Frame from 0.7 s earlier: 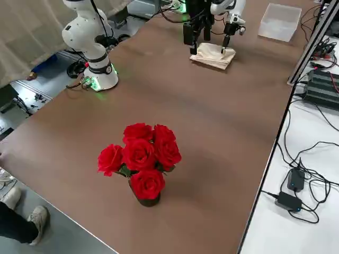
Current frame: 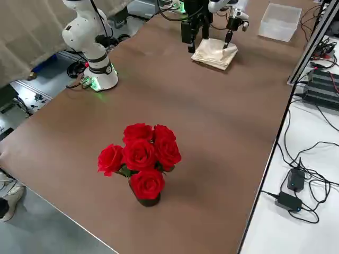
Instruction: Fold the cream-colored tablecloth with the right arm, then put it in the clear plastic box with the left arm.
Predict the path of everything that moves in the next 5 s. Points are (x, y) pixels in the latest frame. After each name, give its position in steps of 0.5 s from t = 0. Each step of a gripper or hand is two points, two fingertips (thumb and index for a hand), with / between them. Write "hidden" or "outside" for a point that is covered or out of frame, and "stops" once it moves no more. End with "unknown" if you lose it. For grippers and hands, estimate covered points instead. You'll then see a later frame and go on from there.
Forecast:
cream-colored folded tablecloth: (215, 53) (226, 36) (237, 18) (248, 4) (258, 4) (267, 5) (274, 7) (278, 10) (279, 12) (279, 18) (279, 22)
human hand: outside outside outside (26, 64)/(11, 68) (44, 47)/(33, 51) (63, 29)/(56, 34) (75, 19)/(69, 24) outside outside outside outside
robot's left gripper: (225, 48)/(225, 48) (234, 26)/(234, 27) (244, 7)/(244, 8) outside outside outside (283, 3)/(285, 3) (286, 8)/(288, 7) (287, 10)/(288, 9) (288, 13)/(290, 12) (287, 14)/(296, 11)

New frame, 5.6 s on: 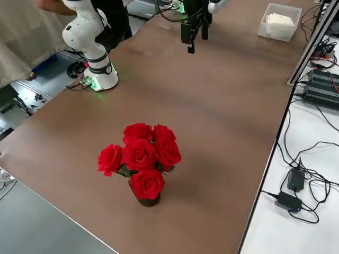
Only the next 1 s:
robot's right gripper: (192, 52)/(204, 39) (194, 50)/(205, 38) (197, 43)/(206, 31)

